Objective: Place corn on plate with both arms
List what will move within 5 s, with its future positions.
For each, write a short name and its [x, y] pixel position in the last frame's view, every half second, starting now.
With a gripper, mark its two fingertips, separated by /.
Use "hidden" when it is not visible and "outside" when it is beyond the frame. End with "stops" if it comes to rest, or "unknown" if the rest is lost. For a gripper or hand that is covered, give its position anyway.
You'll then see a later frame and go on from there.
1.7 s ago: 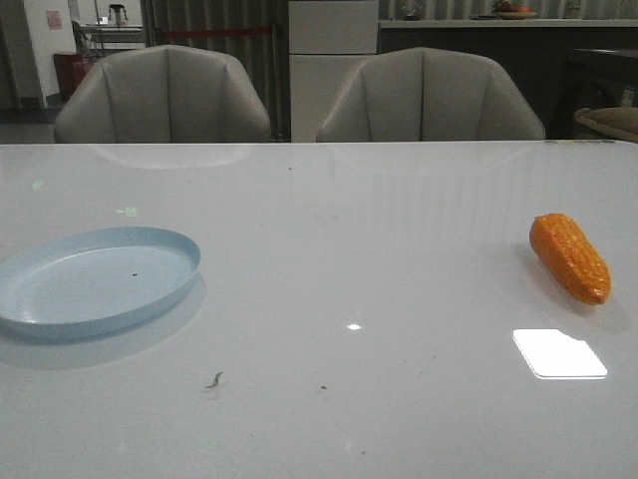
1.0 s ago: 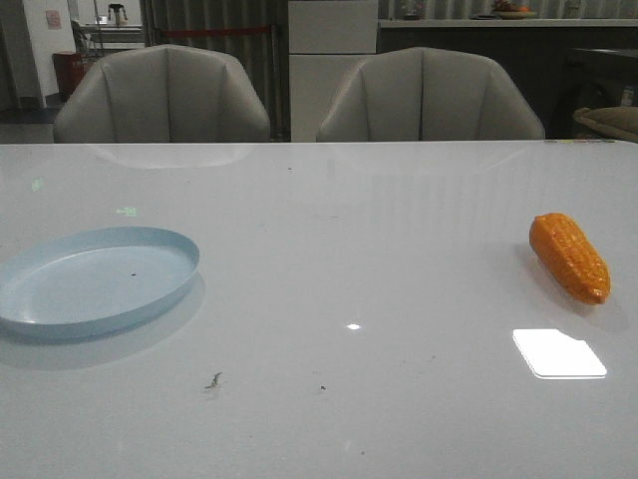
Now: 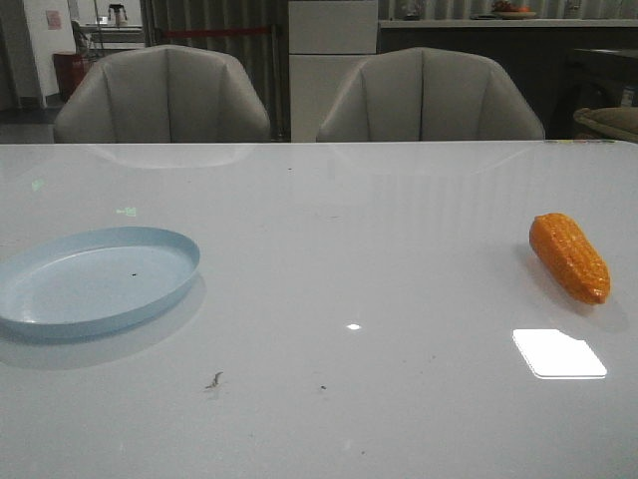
light blue plate: [95, 281] [95, 281] [95, 281] [95, 281] [95, 281] [120, 269] [180, 238] [240, 207] [309, 226] [340, 266] [339, 274]
robot's left gripper: outside outside outside outside outside/[32, 233] [2, 288]/[43, 283] [24, 276]/[38, 274] [125, 193]/[136, 188] [244, 200]/[255, 196] [252, 268]/[267, 264] [238, 236]/[270, 227]

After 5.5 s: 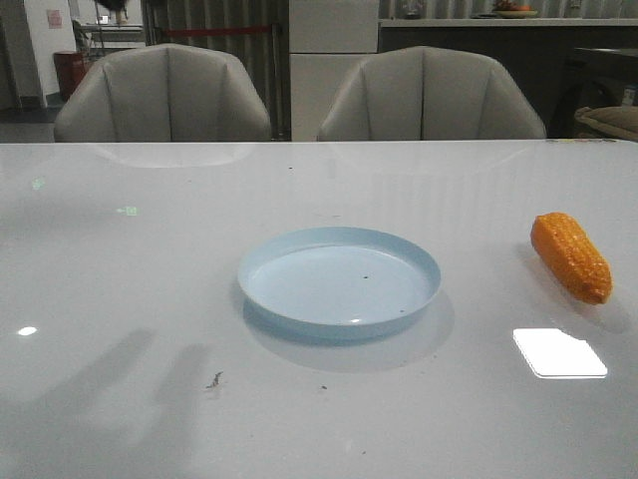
orange corn cob: [570, 257] [570, 257] [570, 257] [563, 256] [519, 228] [400, 168] [337, 238] [344, 250] [351, 262] [355, 261] [359, 260]
robot's right gripper: outside [599, 79]/outside [563, 202]/[618, 208] [548, 251]/[601, 256] [506, 226]/[554, 229] [346, 153]/[389, 149] [306, 259]/[347, 245] [304, 252]/[349, 236] outside outside outside

